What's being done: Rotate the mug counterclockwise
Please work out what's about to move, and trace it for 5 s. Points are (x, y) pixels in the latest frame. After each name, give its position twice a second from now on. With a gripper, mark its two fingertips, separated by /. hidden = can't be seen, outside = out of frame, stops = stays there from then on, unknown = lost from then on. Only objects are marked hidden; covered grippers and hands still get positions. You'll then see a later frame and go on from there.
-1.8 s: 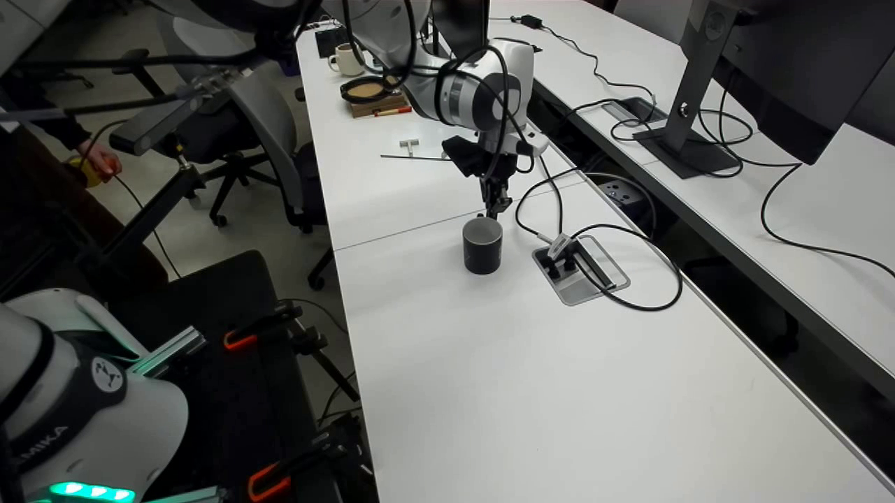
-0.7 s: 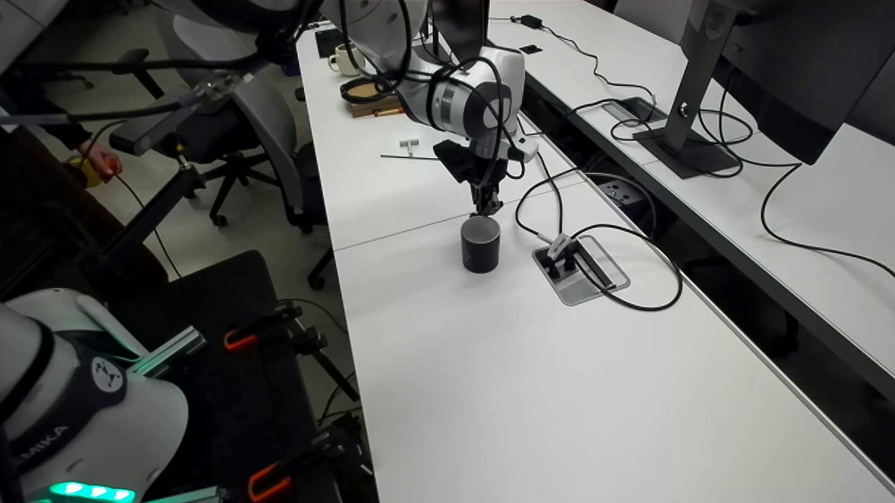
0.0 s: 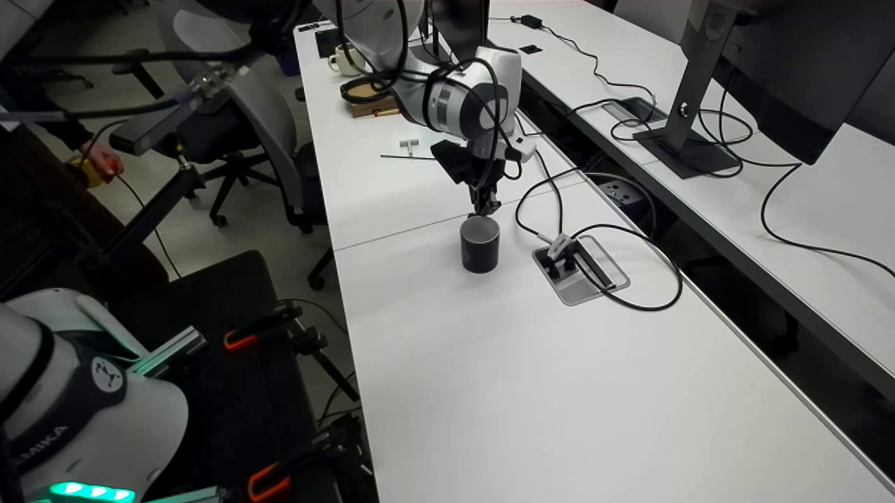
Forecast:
dark patterned mug: (480, 245) (478, 243) (476, 244) (475, 246) (473, 247) (473, 255) (473, 258) (473, 261) (475, 265) stops
gripper: (481, 227)/(481, 227) (477, 224)/(477, 224) (473, 225)/(472, 225) (468, 229)/(468, 228) (462, 229)/(462, 229) (457, 238)/(456, 238) (455, 240)/(454, 240) (450, 244)/(450, 243) (446, 251)/(446, 250) stops

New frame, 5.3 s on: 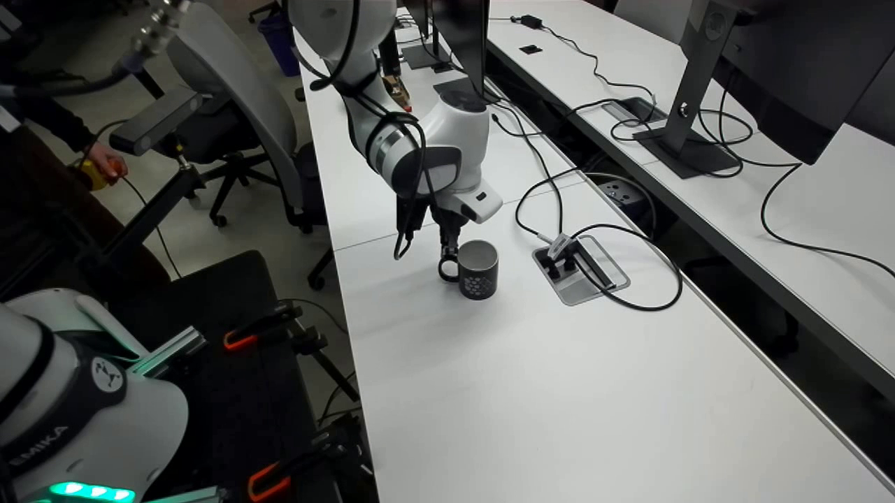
dark patterned mug: (475, 270) (474, 271) (472, 271) (469, 273) (467, 275) (466, 278) (464, 281) stops
gripper: (447, 259)/(447, 259) (443, 262)/(443, 262) (441, 265)/(441, 264) (440, 272)/(440, 271) (438, 276)/(438, 276) (435, 286)/(435, 286) (433, 290)/(433, 290) (437, 291)/(437, 291) (441, 295)/(441, 294) stops

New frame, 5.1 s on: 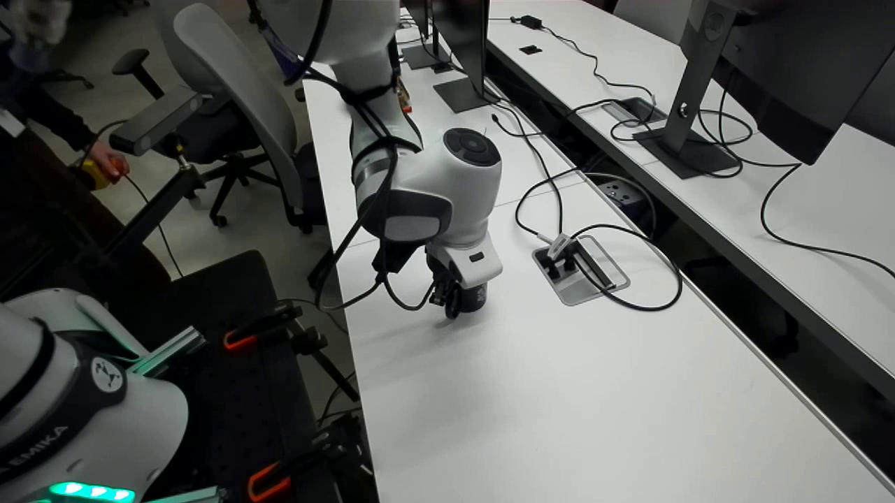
dark patterned mug: (464, 285) (466, 286) (468, 288) (471, 289) (474, 290) (478, 287) (480, 283) (481, 283) (481, 282) (481, 282) (479, 274)
gripper: (442, 301)/(442, 300) (449, 306)/(449, 306) (456, 306)/(456, 306) (466, 309)/(466, 309) (475, 308)/(475, 308) (485, 302)/(485, 301) (491, 294)/(491, 294) (492, 292)/(492, 292) (492, 292)/(492, 292) (492, 293)/(492, 291) (488, 302)/(494, 278)

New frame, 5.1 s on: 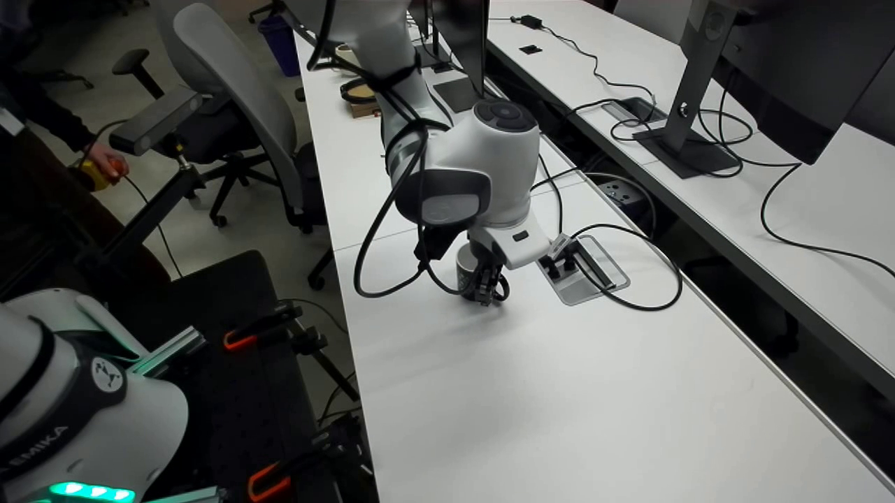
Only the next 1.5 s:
gripper: (487, 303)/(494, 277) (485, 305)/(495, 268) (489, 298)/(498, 260) (498, 275)/(494, 237)

